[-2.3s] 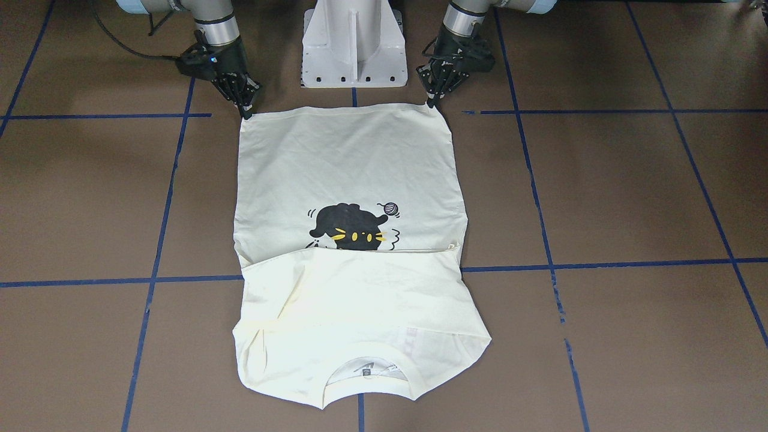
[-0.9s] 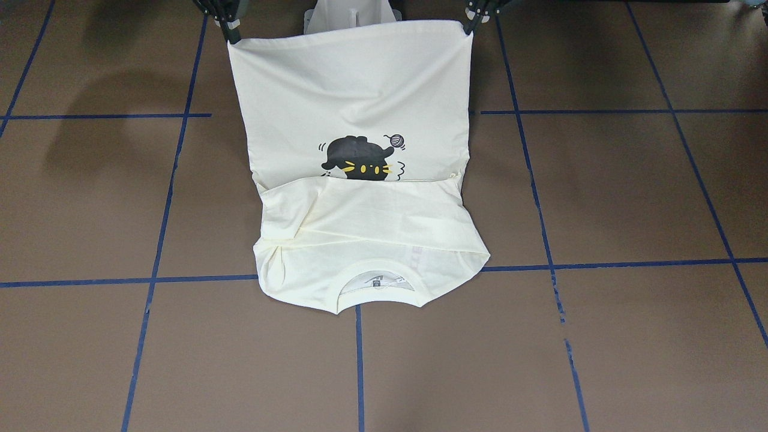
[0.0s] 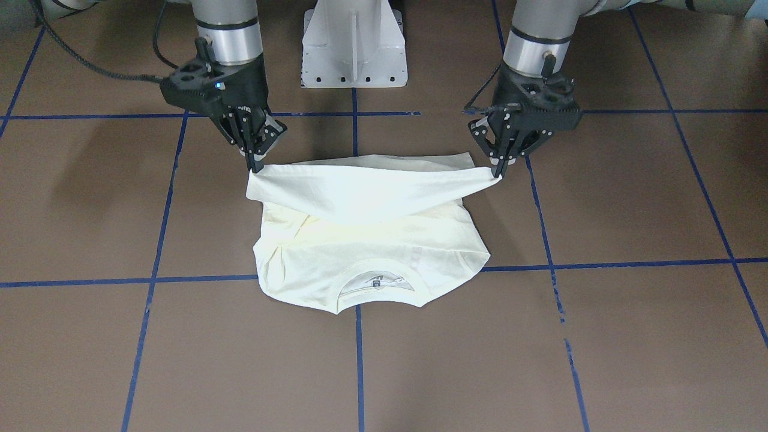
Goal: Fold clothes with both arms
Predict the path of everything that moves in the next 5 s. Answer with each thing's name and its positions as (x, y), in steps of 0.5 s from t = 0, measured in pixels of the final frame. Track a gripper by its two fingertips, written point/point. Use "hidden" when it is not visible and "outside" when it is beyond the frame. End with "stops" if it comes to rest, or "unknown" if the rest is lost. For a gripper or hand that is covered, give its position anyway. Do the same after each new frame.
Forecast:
robot's left gripper: (497, 175)/(497, 175) (494, 230)/(493, 230) (498, 253)/(498, 253) (499, 256)/(498, 256) (507, 253)/(487, 253) (518, 216)/(473, 211) (503, 185)/(477, 180) (487, 173)/(464, 168) (476, 167)/(456, 162) (469, 164)/(455, 161) (468, 167)/(467, 167)
robot's right gripper: (257, 169)/(256, 168) (255, 223)/(254, 223) (247, 251)/(246, 251) (235, 263)/(234, 262) (244, 266)/(231, 260) (269, 256)/(224, 244) stops

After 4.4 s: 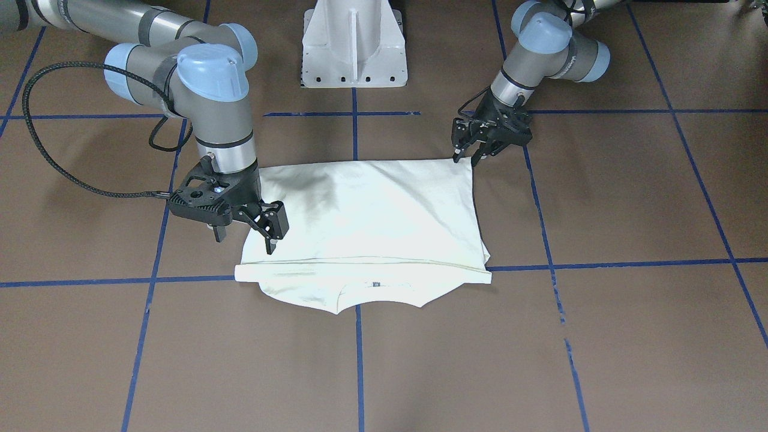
white T-shirt: (368, 229) (375, 233) (384, 244) (402, 274) (416, 297) stops
robot's left gripper: (471, 165)/(454, 161) (463, 163)/(462, 163) (507, 209)/(506, 209) (533, 311)/(532, 311) (536, 364)/(533, 364) (598, 367)/(559, 358) (613, 351)/(562, 338) stops
robot's right gripper: (270, 251)/(224, 240) (271, 251)/(225, 240) (271, 250)/(225, 239) (272, 250)/(226, 239) (278, 244)/(232, 234) (307, 247)/(267, 237) (339, 268)/(312, 260) (338, 264)/(315, 257) (336, 260)/(314, 254) (335, 259)/(315, 253) (329, 257)/(324, 256)

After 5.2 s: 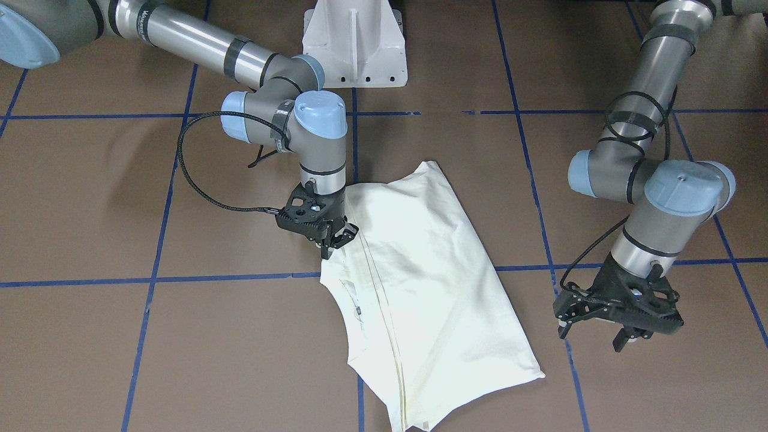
white T-shirt: (420, 299) (409, 294) (376, 277) (343, 260) (337, 257) stops
robot's left gripper: (613, 348)/(562, 335) (610, 340)/(560, 328) (609, 339)/(559, 326) (607, 338)/(557, 325) (599, 336)/(550, 322) (596, 334)/(547, 321) (596, 334)/(547, 321) (596, 334)/(547, 321) (597, 334)/(547, 320) (598, 330)/(548, 316) (598, 327)/(549, 313)
robot's right gripper: (327, 256)/(327, 256) (311, 248)/(311, 248) (271, 200)/(271, 200) (269, 183)/(260, 182) (300, 152)/(260, 156) (307, 136)/(268, 142) (303, 138)/(277, 142) (300, 140)/(283, 143) (297, 140)/(293, 141) (296, 141)/(296, 141) (268, 140)/(268, 140)

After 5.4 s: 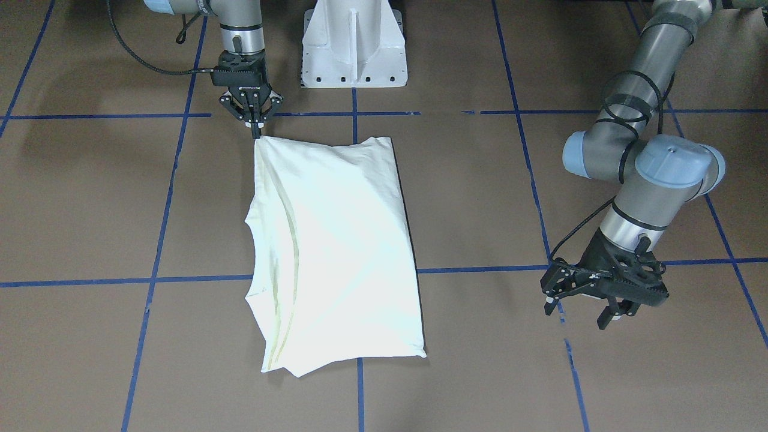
robot's left gripper: (597, 326)/(548, 313) (595, 326)/(547, 312) (585, 321)/(538, 308) (512, 259)/(472, 250) (449, 182)/(417, 175) (414, 156)/(395, 156) (403, 144)/(385, 144) (398, 140)/(379, 139) (391, 141)/(374, 141) stops
robot's right gripper: (258, 138)/(258, 138) (260, 135)/(260, 135) (282, 127)/(261, 127) (294, 122)/(256, 126) stops

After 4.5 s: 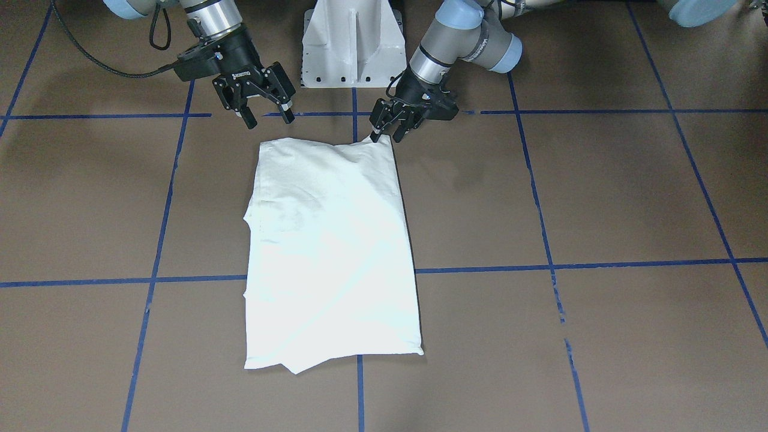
robot's left gripper: (394, 141)/(373, 141) (393, 141)/(372, 141) (390, 141)/(370, 140) (388, 143)/(372, 142) (381, 143)/(376, 143) (375, 141)/(374, 141) stops
robot's right gripper: (290, 123)/(256, 128) (290, 124)/(256, 128) (289, 124)/(255, 129) (289, 125)/(254, 129) (289, 126)/(254, 130) (286, 132)/(258, 130) (289, 140)/(271, 130) (301, 145)/(284, 133) (300, 153)/(283, 139) (302, 151)/(285, 138) (301, 157)/(284, 144)

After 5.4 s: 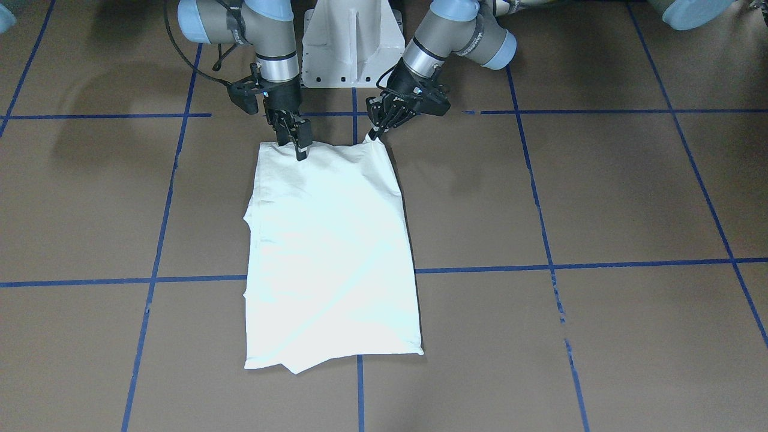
white T-shirt: (331, 253) (331, 253) (331, 254) (334, 242) (340, 210) (347, 179) (351, 185) (355, 203) (357, 215) (357, 219) (356, 223)
robot's left gripper: (372, 139)/(371, 139) (372, 139)/(371, 139) (372, 139)/(371, 139) (371, 136)/(370, 136) (369, 84)/(368, 84) (382, 50)/(381, 50) (392, 77)/(391, 77) (398, 118)/(397, 118) (405, 160)/(404, 160) (416, 205)/(414, 206) (419, 218)/(418, 218)
robot's right gripper: (301, 159)/(284, 146) (303, 161)/(286, 147) (305, 163)/(291, 150) (298, 162)/(298, 161) (299, 135)/(299, 135) (291, 97)/(290, 97) (303, 126)/(302, 125) (311, 167)/(310, 166) (322, 212)/(321, 211) (318, 233)/(317, 232) (324, 241)/(323, 240)

